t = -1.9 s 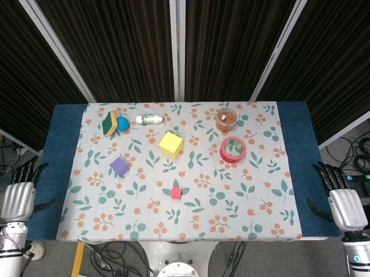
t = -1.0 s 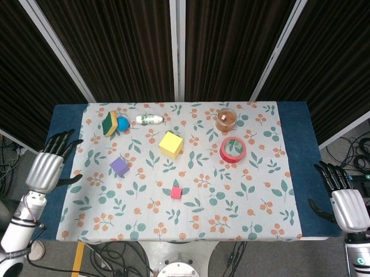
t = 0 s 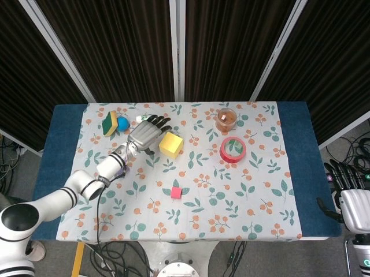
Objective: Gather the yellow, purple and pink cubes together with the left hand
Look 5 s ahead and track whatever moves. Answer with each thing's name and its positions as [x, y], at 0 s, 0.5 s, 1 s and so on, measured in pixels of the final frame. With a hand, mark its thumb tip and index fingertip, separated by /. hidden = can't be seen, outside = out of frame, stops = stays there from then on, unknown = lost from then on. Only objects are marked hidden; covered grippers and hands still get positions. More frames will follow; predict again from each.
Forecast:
yellow cube: [171, 144] [171, 144] [172, 144] [161, 147] [154, 150] [150, 151] stops
purple cube: [120, 167] [120, 167] [120, 167] [120, 167] [120, 167] [120, 167] [120, 167] [120, 167] [123, 169] [140, 170] [148, 170]
left robot hand: [154, 153]/[172, 128] [161, 155]/[177, 132] [167, 154]/[176, 131] [157, 157]/[163, 134] [148, 159]/[154, 132] [133, 162]/[140, 135] [118, 172]/[127, 149] [115, 176]/[124, 155] [119, 177]/[126, 157] [135, 178]/[145, 159] [143, 177]/[155, 161]

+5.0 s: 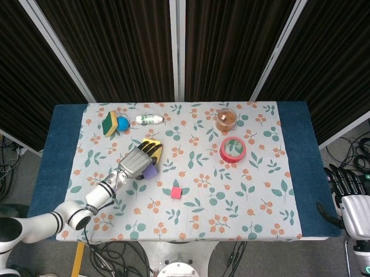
left robot hand: [143, 177]/[155, 161] [145, 177]/[158, 160] [149, 178]/[165, 155] [153, 180]/[172, 152] [149, 180]/[169, 153] [144, 178]/[164, 151] [144, 175]/[164, 147] [146, 172]/[165, 145] [146, 173]/[165, 146] [154, 196]/[175, 179] [171, 195]/[185, 189]
right robot hand: [317, 203]/[324, 168] [318, 204]/[325, 168] [319, 205]/[326, 170] [321, 206]/[329, 171] [322, 207]/[330, 172] [323, 207]/[331, 172] [323, 207]/[331, 172] [323, 206]/[332, 172] [323, 206]/[331, 172] [323, 207]/[331, 172] [325, 208]/[335, 172]

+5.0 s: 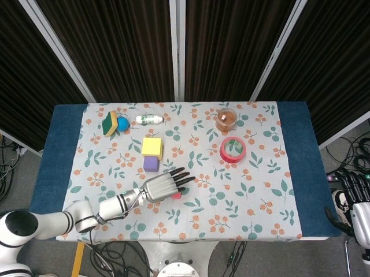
pink cube: [176, 193] [176, 193] [176, 193] [169, 182] [160, 179] [153, 177] [152, 177] [151, 177] [151, 177] [151, 177] hidden
left robot hand: [171, 195]/[185, 189] [172, 194]/[188, 188] [171, 194]/[187, 190] [163, 186]/[180, 177] [154, 182]/[171, 174] [148, 180]/[165, 172] [146, 180]/[162, 172] [145, 181]/[163, 170] [147, 179]/[166, 164] [153, 184]/[175, 164] [150, 183]/[174, 164]

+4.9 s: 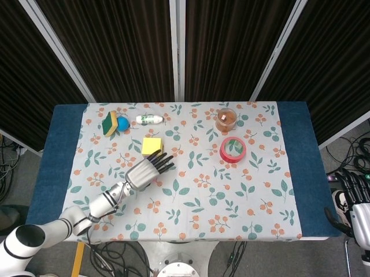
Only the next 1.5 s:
left robot hand: [150, 184]/[174, 164] [150, 181]/[175, 162] [149, 182]/[172, 162] [119, 168]/[126, 133]

